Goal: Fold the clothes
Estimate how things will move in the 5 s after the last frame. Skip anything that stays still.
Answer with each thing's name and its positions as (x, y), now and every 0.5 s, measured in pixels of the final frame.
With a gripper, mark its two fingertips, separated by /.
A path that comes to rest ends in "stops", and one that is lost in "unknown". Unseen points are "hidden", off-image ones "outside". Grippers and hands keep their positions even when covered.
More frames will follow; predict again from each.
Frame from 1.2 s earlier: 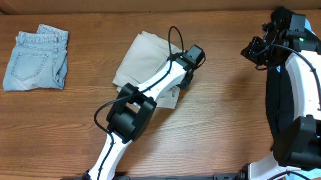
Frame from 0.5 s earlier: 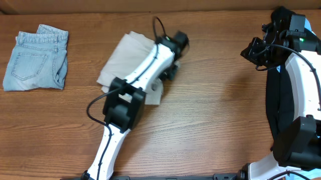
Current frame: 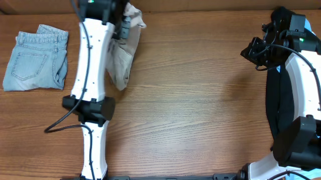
folded beige shorts: (120, 46) (66, 42) (11, 38) (13, 49) (32, 58) stops
robot's left gripper: (114, 32)/(115, 32) (33, 23)/(35, 23) outside outside (36, 37)/(61, 35) (77, 32)/(102, 30) (81, 20)/(110, 21) stops
robot's right gripper: (242, 54)/(244, 55) (241, 56)/(244, 57) (241, 57)/(244, 58) (241, 57)/(244, 59) (240, 54)/(245, 57) (240, 53)/(254, 60) (265, 57)/(298, 64) (258, 58)/(291, 64) (245, 94)/(274, 96) (232, 99)/(258, 100) (229, 101)/(254, 101)

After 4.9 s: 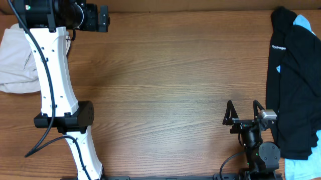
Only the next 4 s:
robot's left gripper: (81, 20)/(110, 21) (81, 20)/(110, 21) (76, 24)/(106, 26) (81, 80)/(110, 83) (84, 100)/(113, 103) (89, 104)/(116, 107) stops

